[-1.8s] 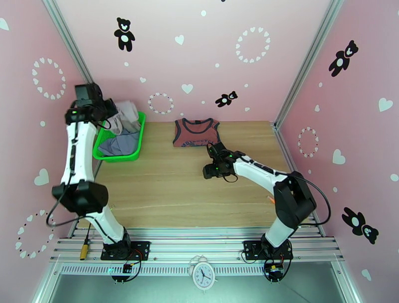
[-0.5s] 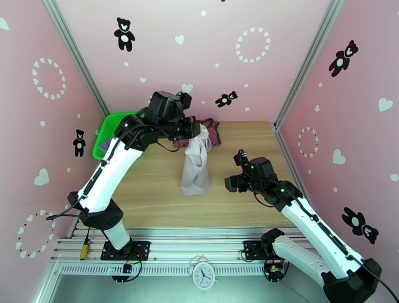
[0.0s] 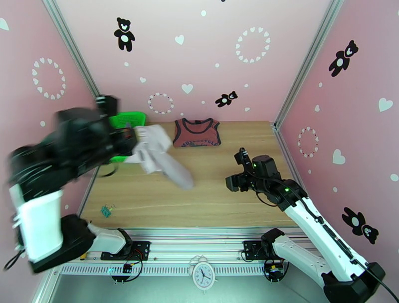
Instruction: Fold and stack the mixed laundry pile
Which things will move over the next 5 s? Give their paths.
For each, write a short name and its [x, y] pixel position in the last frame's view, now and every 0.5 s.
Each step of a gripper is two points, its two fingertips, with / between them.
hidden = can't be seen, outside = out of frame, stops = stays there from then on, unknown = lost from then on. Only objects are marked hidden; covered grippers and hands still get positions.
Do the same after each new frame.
light gray tank top: [157, 154] [123, 183] [183, 185] [186, 185] [184, 186] [183, 186] [182, 186] [183, 187] [187, 187] [188, 188] [188, 183]
left gripper: [135, 131]/[136, 135] [156, 148]/[157, 151] [214, 171]/[216, 172] [222, 167]/[228, 173] [166, 173]/[168, 181] [153, 196]/[156, 203] [151, 191]/[152, 195] [147, 185]/[149, 188] [142, 181]/[147, 189] [150, 193]/[153, 197] [153, 183]/[154, 185]
right gripper: [227, 180]/[228, 189] [228, 178]/[229, 186] [233, 178]/[234, 187] [234, 180]/[236, 188] [208, 196]/[203, 203] [208, 190]/[204, 196] [207, 187]/[205, 191] [210, 183]/[210, 185] [223, 174]/[223, 176] [222, 177]/[222, 180] [224, 177]/[224, 180]

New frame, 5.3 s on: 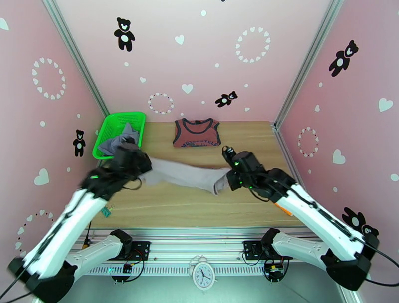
light gray tank top: [187, 175] [176, 169] [185, 178] [194, 177] [201, 172] [202, 171] [201, 169] [201, 166] [201, 166] [204, 164] [206, 164]
left gripper: [148, 159]/[150, 161] [117, 140]/[118, 143] [137, 149]/[137, 152] [154, 150]/[155, 154] [164, 148]/[166, 155] [167, 164]/[169, 172] [168, 174]/[170, 181] [168, 180]/[171, 188] [184, 181]/[186, 189] [178, 170]/[180, 174] [177, 161]/[179, 166]
right gripper: [228, 174]/[227, 176] [245, 151]/[245, 154] [241, 154]/[241, 156] [238, 157]/[238, 162] [242, 167]/[242, 175] [244, 180]/[242, 188] [246, 169]/[244, 174] [247, 151]/[246, 154] stops

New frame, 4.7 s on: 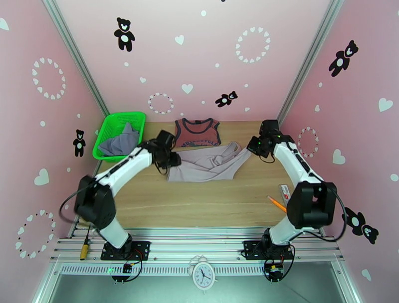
light gray tank top: [206, 163] [206, 164] [206, 164] [205, 164] [204, 165] [203, 165] [203, 165] [203, 165] [203, 165] [204, 160] [197, 163]
left gripper: [178, 162]/[179, 164] [176, 160]/[178, 168] [177, 171]/[178, 175] [177, 173]/[177, 175] [175, 163]/[176, 166] [172, 160]/[175, 167] [173, 165]/[175, 172] [174, 169]/[175, 173] [173, 170]/[174, 171] [168, 151]/[169, 153] [138, 141]/[139, 143]
right gripper: [249, 148]/[248, 150] [246, 150]/[245, 151] [245, 151]/[245, 153] [245, 152]/[244, 153] [245, 151]/[244, 152] [244, 151]/[244, 153] [244, 151]/[244, 153] [244, 152]/[243, 154] [244, 152]/[243, 154] [246, 152]/[245, 154] [266, 132]/[265, 134]

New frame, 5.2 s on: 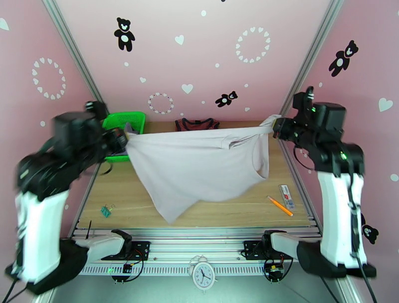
light gray tank top: [194, 165] [194, 125] [196, 145] [196, 170] [196, 176] [196, 177] [196, 177] [196, 177] [196, 177] [196, 176] [196, 174]
left gripper: [127, 137]/[127, 140] [151, 102]/[152, 104] [150, 152]/[151, 155] [150, 190]/[150, 192] [150, 198]/[150, 200] stops
right gripper: [274, 123]/[273, 127] [256, 106]/[255, 108] [252, 148]/[251, 150] [248, 180]/[247, 182] [236, 188]/[235, 192] [223, 190]/[220, 197] [213, 200]/[209, 207] [213, 199]/[209, 205] [212, 200]/[210, 203] [211, 196]/[210, 198] [212, 190]/[210, 191]

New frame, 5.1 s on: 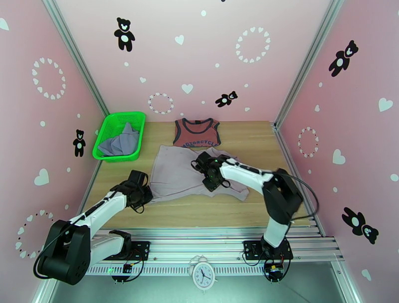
left gripper: [150, 198]/[150, 200] [150, 198]/[150, 200] [150, 197]/[150, 199] [150, 196]/[150, 198] [152, 190]/[153, 192] [155, 185]/[155, 186] [156, 175]/[157, 178] [158, 158]/[161, 165] [162, 144]/[164, 149] stops
right gripper: [212, 188]/[211, 190] [211, 192]/[209, 194] [210, 196]/[208, 199] [213, 200]/[211, 202] [213, 196]/[212, 198] [214, 191]/[213, 193] [215, 183]/[213, 186] [215, 166]/[211, 172] [212, 151]/[208, 156] stops

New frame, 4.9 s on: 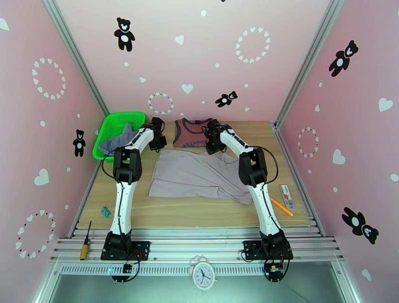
light gray tank top: [199, 176] [199, 176] [199, 175] [199, 175] [200, 179] [200, 180] [201, 179] [205, 176] [213, 168] stops
left gripper: [161, 147]/[163, 149] [161, 145]/[163, 147] [161, 144]/[163, 146] [158, 146]/[159, 148] [159, 159]/[160, 162] [153, 164]/[156, 170] [157, 165]/[160, 171] [162, 169]/[163, 171] [168, 166]/[169, 168] [165, 148]/[168, 155] [169, 155]/[171, 161]
right gripper: [211, 153]/[210, 155] [212, 151]/[210, 153] [212, 149]/[211, 151] [213, 148]/[212, 150] [215, 161]/[214, 163] [222, 161]/[219, 167] [234, 162]/[232, 167] [240, 159]/[239, 161] [245, 147]/[243, 150] [225, 148]/[223, 156] [169, 184]/[165, 190]

